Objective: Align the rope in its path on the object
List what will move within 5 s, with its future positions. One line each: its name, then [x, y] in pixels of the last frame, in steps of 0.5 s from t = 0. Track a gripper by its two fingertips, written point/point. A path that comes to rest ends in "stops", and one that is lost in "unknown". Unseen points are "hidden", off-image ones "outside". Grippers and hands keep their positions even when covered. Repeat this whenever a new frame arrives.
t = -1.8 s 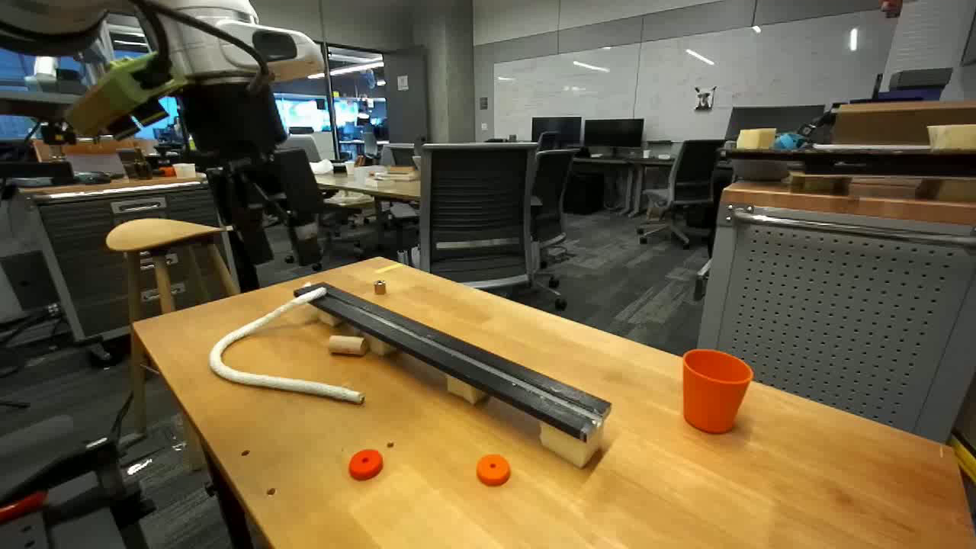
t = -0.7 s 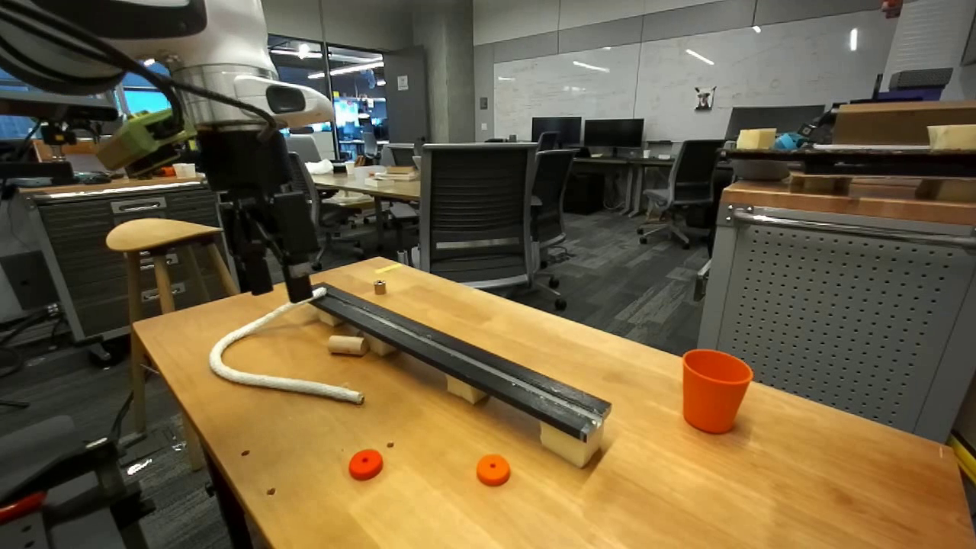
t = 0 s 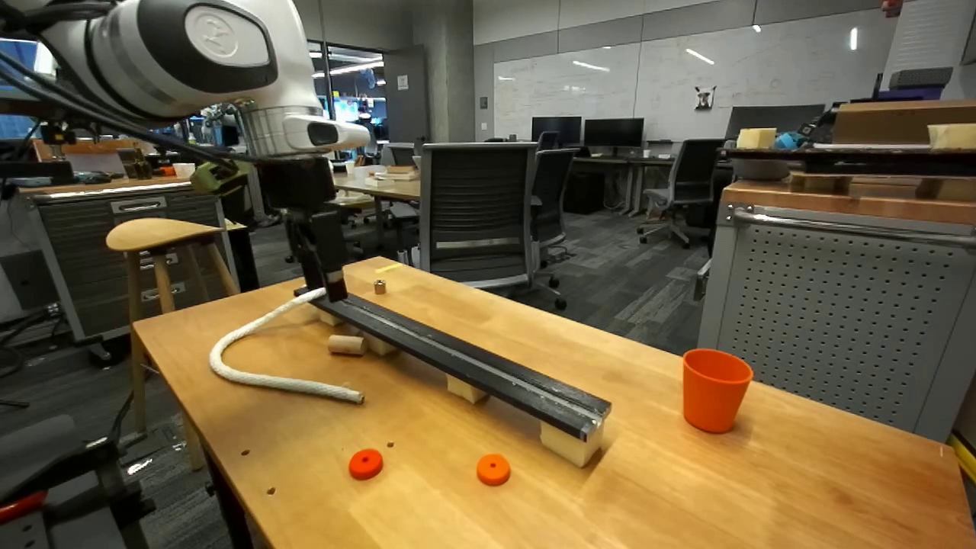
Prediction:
white rope: [273, 357] [273, 357] [273, 357] [273, 357] [273, 357] [278, 360] [282, 363] [305, 352] [336, 341] [366, 339] [376, 335]
gripper: [340, 300]/[318, 290] [325, 331]/[316, 312] [328, 356]/[328, 330] [339, 390]/[340, 361] [350, 399]/[350, 373] [359, 401]/[359, 390] [372, 405]/[372, 401] [412, 364]/[412, 362] [453, 312]/[453, 310] [484, 317]/[486, 315] [489, 313]/[491, 312]

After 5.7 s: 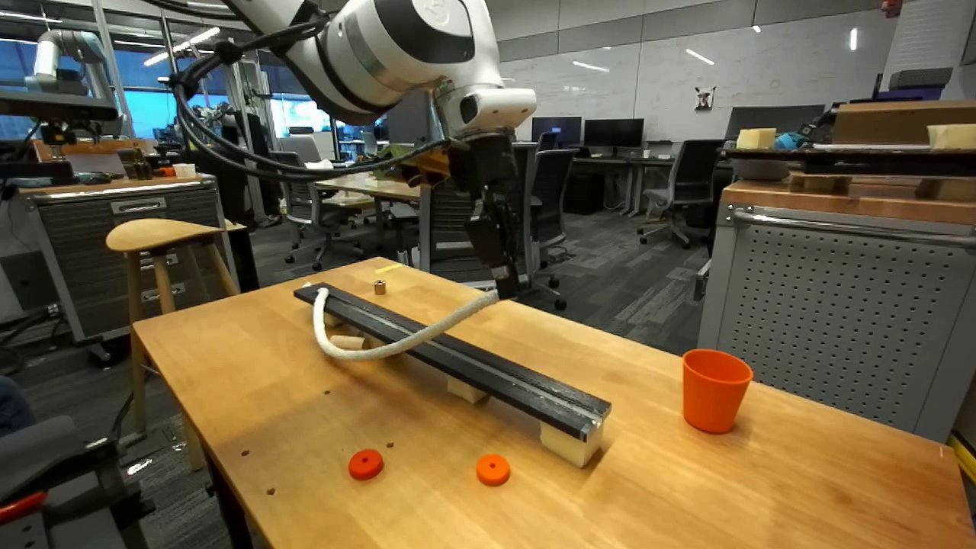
white rope: [390, 329] [412, 328] [434, 326] [447, 327] [446, 335] [445, 342] [450, 349] [452, 349] [454, 349] [459, 350] [463, 351]
gripper: [510, 298]/[513, 297] [551, 294]/[554, 292] [567, 325]/[571, 323] [583, 343]/[588, 342] [575, 359]/[580, 358] [571, 390]/[576, 389] [579, 423]/[584, 421] [583, 414]/[589, 413] [587, 414]/[593, 413] [591, 412]/[598, 411] [596, 411]/[605, 408]

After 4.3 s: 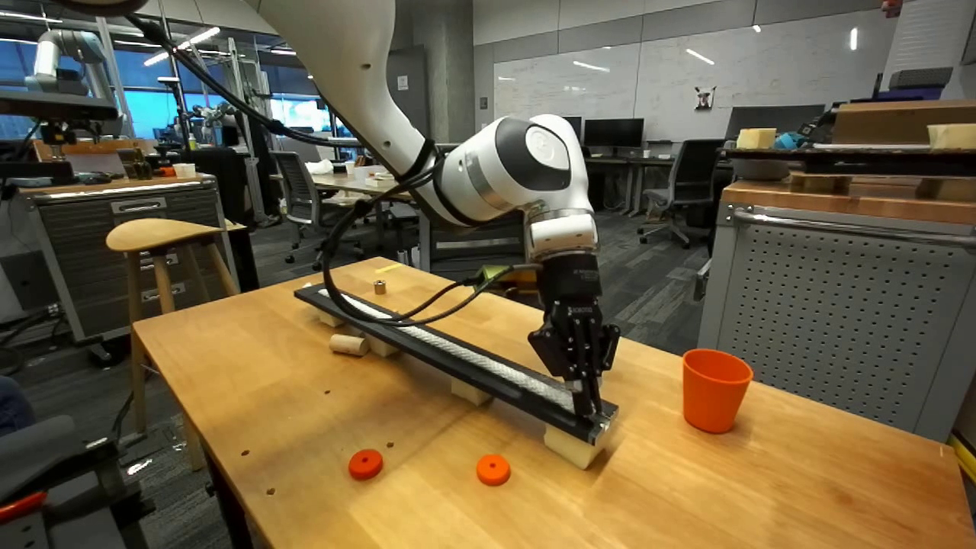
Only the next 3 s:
gripper: [589, 414]/[595, 413] [596, 412]/[602, 410] [597, 411]/[621, 403] [598, 382]/[637, 364] [608, 296]/[620, 278] [584, 260]/[577, 245] [541, 254]/[519, 237]

